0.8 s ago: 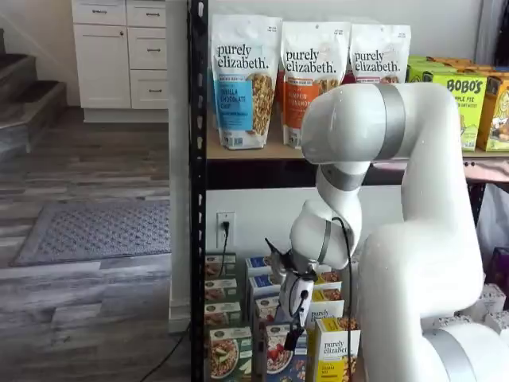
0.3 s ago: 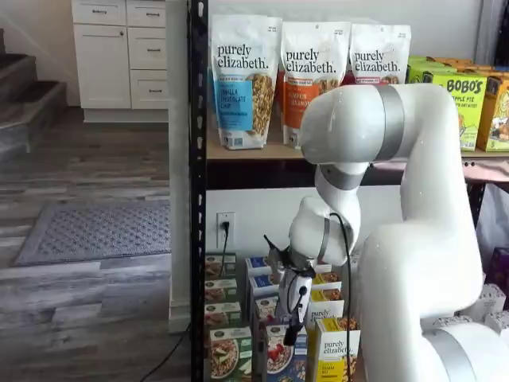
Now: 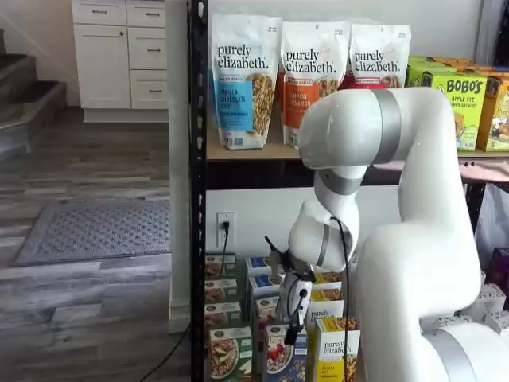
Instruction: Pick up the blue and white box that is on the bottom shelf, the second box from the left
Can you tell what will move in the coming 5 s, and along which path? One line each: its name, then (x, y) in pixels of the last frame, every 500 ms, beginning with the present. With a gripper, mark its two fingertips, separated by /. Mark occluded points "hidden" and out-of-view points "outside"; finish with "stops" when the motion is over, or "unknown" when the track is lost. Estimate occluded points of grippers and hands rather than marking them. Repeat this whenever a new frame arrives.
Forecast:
robot gripper: (289, 344)/(287, 326) (291, 345)/(288, 327) (289, 346)/(287, 329) (288, 350)/(286, 334) (287, 355)/(285, 339) (286, 357)/(285, 343) (285, 357)/(285, 347) stops

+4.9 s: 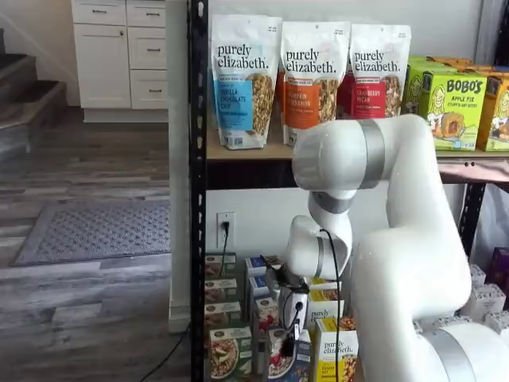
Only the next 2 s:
blue and white oatmeal box: (287, 361) (289, 363) (291, 365) (295, 363) (297, 351)
robot gripper: (286, 357)/(285, 348) (288, 358)/(287, 349) (290, 359)/(289, 350) (294, 357)/(293, 347) (298, 343)/(296, 334)

